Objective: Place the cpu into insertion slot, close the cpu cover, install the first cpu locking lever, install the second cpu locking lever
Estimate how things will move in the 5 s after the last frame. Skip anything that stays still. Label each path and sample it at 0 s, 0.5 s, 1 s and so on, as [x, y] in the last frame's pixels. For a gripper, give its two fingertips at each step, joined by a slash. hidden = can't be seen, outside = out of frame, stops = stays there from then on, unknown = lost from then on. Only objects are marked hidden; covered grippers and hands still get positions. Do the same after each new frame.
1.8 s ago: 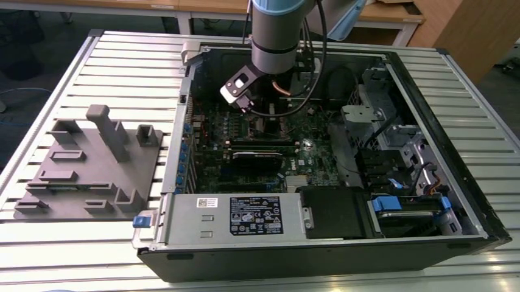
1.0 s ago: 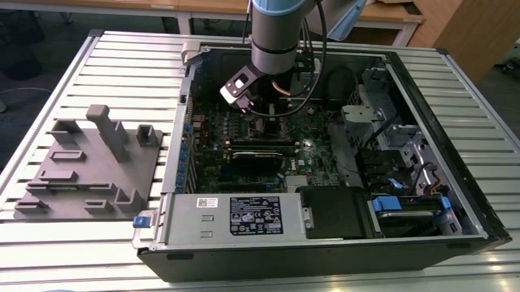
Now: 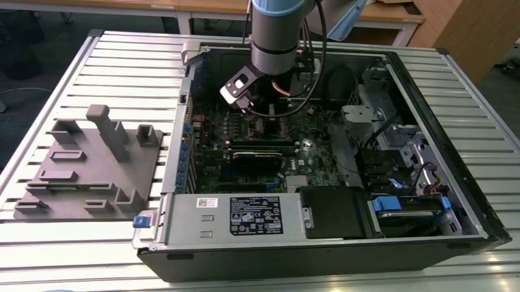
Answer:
gripper: [267, 138]/[266, 120] [267, 136]/[266, 118] [268, 134]/[266, 117] [268, 134]/[266, 116] [268, 133]/[266, 116] [267, 130]/[266, 120] [267, 127]/[267, 123] stops

